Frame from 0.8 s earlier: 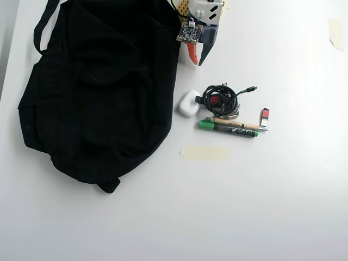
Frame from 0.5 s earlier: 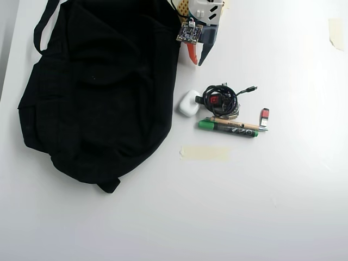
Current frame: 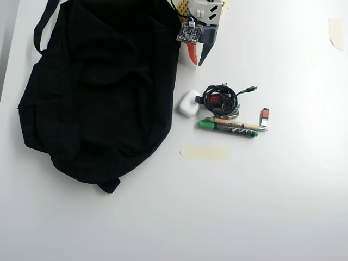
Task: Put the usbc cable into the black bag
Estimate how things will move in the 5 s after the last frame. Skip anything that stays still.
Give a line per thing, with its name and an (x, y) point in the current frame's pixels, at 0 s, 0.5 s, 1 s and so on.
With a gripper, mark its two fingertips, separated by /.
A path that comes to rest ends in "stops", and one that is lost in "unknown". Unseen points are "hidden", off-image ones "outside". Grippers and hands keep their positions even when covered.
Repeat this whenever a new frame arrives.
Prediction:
red and black bike light: (211, 100) (211, 100) (211, 100) (211, 100) (211, 100) (211, 100) (211, 100) (211, 100) (212, 103) (213, 107) (214, 112)
orange and grey gripper: (196, 64)/(200, 66) (215, 72)/(219, 72) (222, 61)/(227, 62) (220, 53)/(223, 55) (214, 53)/(222, 60) (204, 58)/(221, 71) (200, 66)/(219, 80) (197, 75)/(217, 88) (195, 82)/(215, 95) (194, 88)/(213, 101) (193, 94)/(212, 106)

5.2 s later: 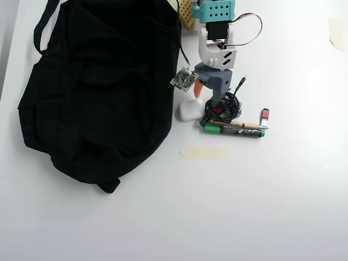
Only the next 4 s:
coiled black USB-C cable: (224, 105) (223, 108) (225, 103) (209, 83) (193, 63) (148, 65) (119, 66) (98, 66) (98, 66)
orange and grey gripper: (197, 98)/(212, 108) (207, 104)/(212, 109) (209, 101)/(213, 105) (192, 79)/(197, 83) (176, 56)/(182, 61) (132, 54)/(138, 60) (160, 58)/(165, 62) (197, 64)/(202, 66) (199, 71)/(204, 72)

